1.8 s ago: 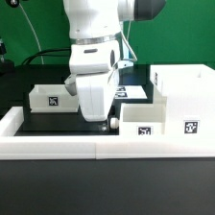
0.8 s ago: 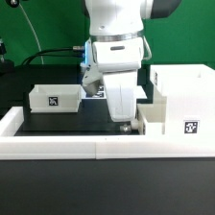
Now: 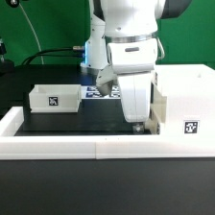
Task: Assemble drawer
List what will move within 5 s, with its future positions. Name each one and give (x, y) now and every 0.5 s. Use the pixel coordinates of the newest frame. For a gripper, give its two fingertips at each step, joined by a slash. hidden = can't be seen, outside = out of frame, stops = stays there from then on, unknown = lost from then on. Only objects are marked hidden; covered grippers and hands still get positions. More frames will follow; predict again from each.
gripper: (138, 131)/(137, 116) (119, 126)/(121, 112) (90, 108)/(97, 97) (77, 97)/(87, 88) (67, 95)/(88, 88) (57, 89)/(86, 84) (58, 89)/(88, 86) (61, 89)/(90, 87) (66, 97)/(94, 96) (63, 102)/(91, 100) (69, 102)/(84, 101)

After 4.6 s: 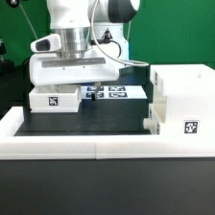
white drawer with knob: (55, 98) (56, 97) (57, 96) (58, 95) (75, 86) (89, 78) (94, 79) (99, 83) (108, 91) (113, 92) (121, 92)
gripper: (63, 102)/(90, 100) (72, 101)/(81, 101) (75, 101)/(77, 101) (80, 97)/(82, 96) (96, 82)/(98, 82) (112, 79)/(114, 79) (116, 79)/(118, 79) (115, 83)/(117, 82) (116, 89)/(117, 88) (113, 90)/(113, 89) (112, 91)/(111, 90)

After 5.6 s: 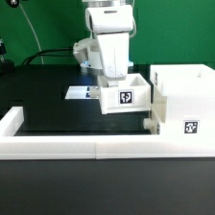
white drawer with knob: (124, 93) (130, 100) (132, 102) (135, 103) (136, 104) stops
gripper: (113, 92)/(112, 92) (119, 98)/(118, 98) (121, 101)/(121, 101) (124, 102)/(123, 102) (125, 103)/(125, 102) (128, 102)/(127, 102) (126, 103)/(126, 102) (129, 103)/(129, 102) stops

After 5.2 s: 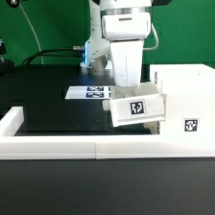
gripper: (130, 103)/(130, 102) (128, 103)/(128, 102) (129, 103)/(128, 102) (126, 103)/(126, 102) (127, 103)/(127, 102) (131, 102)/(131, 101) (132, 102)/(131, 102) (130, 102)/(130, 101) (130, 104)/(129, 98) (130, 93)/(128, 84) (106, 79)/(105, 73)

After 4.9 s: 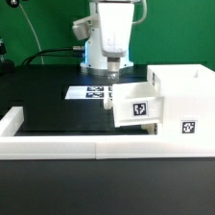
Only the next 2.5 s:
white drawer with knob: (138, 104) (138, 104) (138, 104) (147, 103) (156, 102) (165, 101)
gripper: (113, 80)/(112, 73) (90, 90)/(89, 82) (87, 105)/(88, 94) (104, 106)/(106, 94) (113, 108)/(116, 96) (126, 106)/(130, 94)

